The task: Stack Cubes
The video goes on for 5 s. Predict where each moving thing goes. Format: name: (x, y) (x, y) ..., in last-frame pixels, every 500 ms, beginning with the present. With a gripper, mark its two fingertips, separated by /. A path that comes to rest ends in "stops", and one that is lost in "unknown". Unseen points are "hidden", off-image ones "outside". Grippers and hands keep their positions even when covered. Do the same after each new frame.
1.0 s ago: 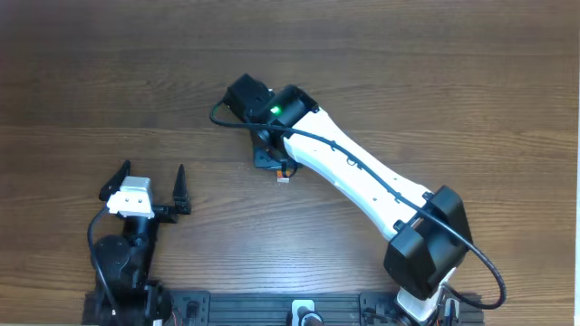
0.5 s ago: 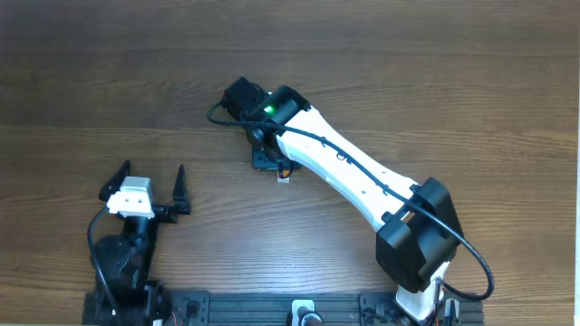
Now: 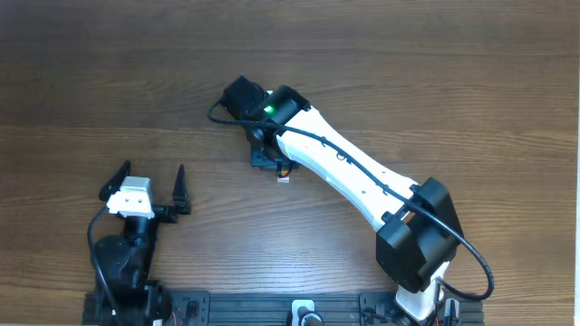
robot's right gripper: (279, 160)/(286, 160) (280, 159)/(287, 159) (266, 159)/(301, 158) (289, 122)/(333, 125) (380, 81)/(426, 90) (429, 117)/(482, 128) (402, 157)/(453, 158) (399, 165)/(449, 167) stops

